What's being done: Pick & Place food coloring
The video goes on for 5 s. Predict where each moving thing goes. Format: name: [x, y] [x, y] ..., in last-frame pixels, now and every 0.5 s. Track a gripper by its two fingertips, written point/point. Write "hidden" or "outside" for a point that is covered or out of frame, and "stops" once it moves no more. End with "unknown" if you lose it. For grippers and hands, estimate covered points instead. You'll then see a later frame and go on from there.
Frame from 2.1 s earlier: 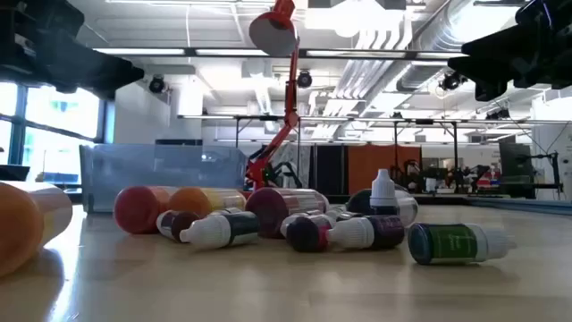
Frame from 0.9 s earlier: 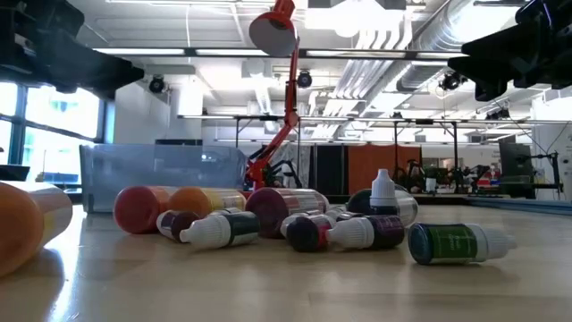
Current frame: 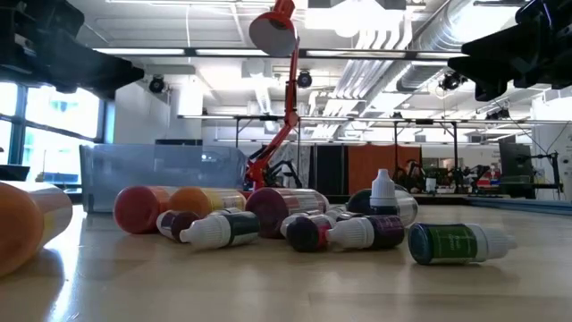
large orange food coloring bottle: [22, 224] [22, 224] [22, 224] [22, 224] [22, 224] [22, 224] [22, 224] [22, 224] [27, 224] [25, 212] [16, 206]
robot's left gripper: [143, 77]/[131, 71] [143, 77]/[131, 71] [143, 77]/[131, 71] [143, 76]/[131, 70] [148, 33]/[139, 22] [168, 52]/[161, 45] [154, 92]/[145, 79] [51, 151]/[74, 127] [9, 185]/[62, 165] outside/[53, 196] outside/[53, 221]
robot's right gripper: [461, 50]/[448, 61] [461, 50]/[448, 61] [461, 50]/[448, 61] [461, 50]/[448, 61] [459, 52]/[448, 61] [467, 34]/[453, 47] [447, 41]/[445, 50] [464, 10]/[453, 19] [456, 32]/[447, 34] stops

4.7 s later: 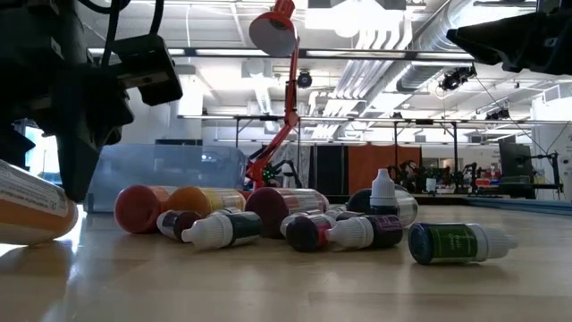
large orange food coloring bottle: [22, 204] [13, 207] [3, 210] [36, 198] [70, 185] [104, 173] [122, 155] [124, 158] [174, 136] [295, 96] [373, 64]
robot's left gripper: [6, 220]/[67, 203] outside/[39, 226] outside/[17, 228] [109, 185]/[127, 178] [162, 105]/[171, 102] [152, 135]/[159, 137] [167, 103]/[175, 103] [165, 114]/[174, 112] [200, 72]/[211, 69] [316, 82]/[327, 82] [415, 9]/outside
robot's right gripper: [456, 33]/[447, 34] [456, 35]/[447, 35] [456, 35]/[447, 35] [456, 35]/[447, 35] [456, 34]/[447, 35] [456, 30]/[447, 32] [456, 27]/[447, 29] [469, 23]/[454, 28] [449, 39]/[436, 47] [428, 58]/[418, 62] [430, 52]/[418, 61]

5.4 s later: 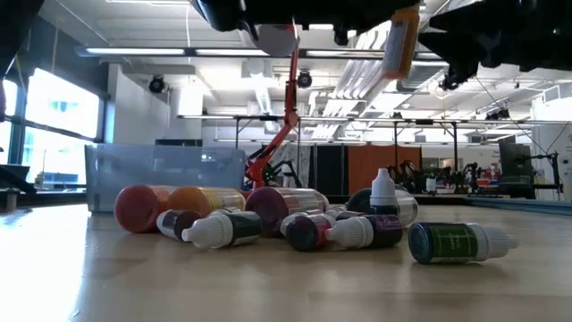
large orange food coloring bottle: [401, 38] [402, 36] [402, 33] [402, 33] [406, 30] [412, 29] [423, 40] [420, 57] [422, 95] [424, 122] [396, 134]
robot's left gripper: outside outside outside outside [415, 0]/outside outside outside [425, 23]/[435, 13] [417, 32]/[429, 24] outside outside
robot's right gripper: [428, 20]/[418, 33] [423, 25]/[412, 39] [421, 30]/[409, 43] [414, 35]/[406, 43] [421, 37]/[405, 52] outside/[407, 14] [412, 14]/[395, 34] [405, 40]/[396, 51] [400, 80]/[396, 86] [404, 110]/[404, 115] [377, 116]/[380, 120]

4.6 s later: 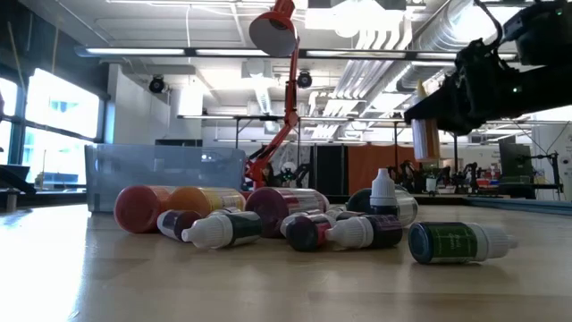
large orange food coloring bottle: [425, 127] [389, 136] [354, 151] [340, 172] [344, 177] stops
robot's left gripper: outside outside outside outside outside outside outside [195, 40]/[199, 33] [180, 86]/[185, 81] stops
robot's right gripper: [402, 115]/[403, 119] [367, 124]/[371, 127] [333, 142]/[340, 143] [317, 161]/[323, 161] [320, 170]/[327, 171] [319, 172]/[329, 171] [319, 128]/[331, 127] [378, 79]/[363, 87] [420, 173]/[382, 169] [417, 217]/[379, 207] [414, 228]/[386, 220]

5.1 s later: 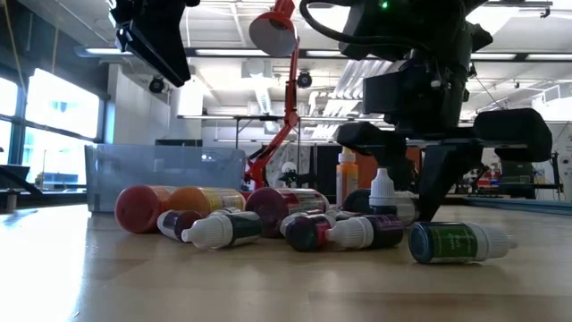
large green food coloring bottle: [380, 208] [401, 158] [400, 165] [399, 172] [398, 179] [393, 181] stops
large yellow food coloring bottle: [208, 207] [208, 207] [208, 207] [208, 207] [208, 207] [208, 207] [208, 207] [208, 207] [208, 207] [223, 207] [231, 207]
large maroon food coloring bottle: [286, 211] [286, 211] [286, 211] [286, 211] [286, 211] [286, 211] [286, 211] [286, 211] [286, 211] [296, 212] [298, 213]
small pink-label dropper bottle: [312, 233] [312, 233] [312, 233] [312, 233] [312, 233] [312, 233] [312, 233] [312, 233] [312, 233] [337, 236] [348, 238]
small purple dropper bottle: [366, 233] [366, 233] [366, 233] [366, 233] [366, 233] [366, 233] [366, 233] [366, 233] [366, 233] [376, 233] [380, 233]
small dark blue dropper bottle: [383, 206] [383, 206] [383, 206] [383, 206] [383, 206] [383, 206] [383, 206] [383, 206] [383, 206] [391, 207] [397, 207]
small maroon dropper bottle: [303, 224] [303, 224] [303, 224] [303, 224] [303, 224] [303, 224] [303, 224] [303, 224] [303, 224] [323, 225] [332, 225]
robot's left gripper: [184, 84]/[189, 79] [185, 84]/[191, 79] [189, 82]/[195, 78] [189, 81]/[195, 78] [189, 82]/[195, 78] [189, 82]/[195, 78] [186, 83]/[192, 78] [178, 90]/[189, 79] [162, 171]/[180, 164] [151, 200]/[169, 197] [168, 198]/[176, 199]
robot's right gripper: [413, 227]/[389, 221] [428, 167]/[411, 160] [426, 139]/[411, 135] [405, 146]/[391, 144] [399, 157]/[384, 155] [394, 155]/[373, 150] [391, 141]/[368, 134] [395, 100]/[378, 82] [392, 65]/[391, 43] [381, 49]/[378, 46] [381, 46]/[376, 45]

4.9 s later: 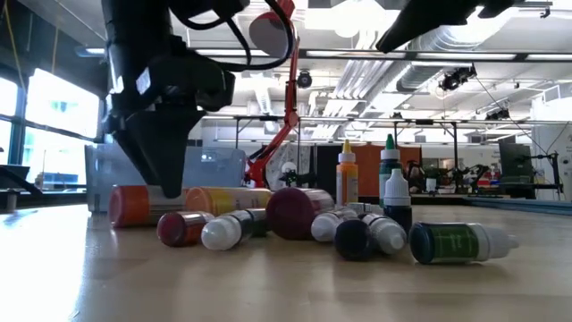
large red food coloring bottle: [157, 205] [161, 205] [163, 204] [180, 187] [246, 98] [266, 13] [266, 2] [356, 7] [372, 27] stops
translucent plastic bin: [165, 178] [165, 178] [159, 177] [153, 177] [147, 177] stops
small pink-label dropper bottle: [354, 238] [324, 238] [320, 237] [317, 236] stops
robot's left gripper: [164, 198]/[174, 198] [164, 204]/[171, 204] [179, 214]/[185, 220] [188, 205]/[192, 206] [272, 101]/[279, 101] [266, 1]/[272, 3] [295, 4]/outside outside [384, 22]/[391, 8] [382, 24]/[389, 11] [381, 25]/[388, 12]
robot's right gripper: [381, 48]/[377, 46] [381, 46]/[377, 45] [381, 47]/[376, 45] [380, 45]/[375, 43] [374, 36]/[372, 36] outside outside/[415, 8] outside outside/[379, 7] outside/[370, 7] outside/[369, 3]

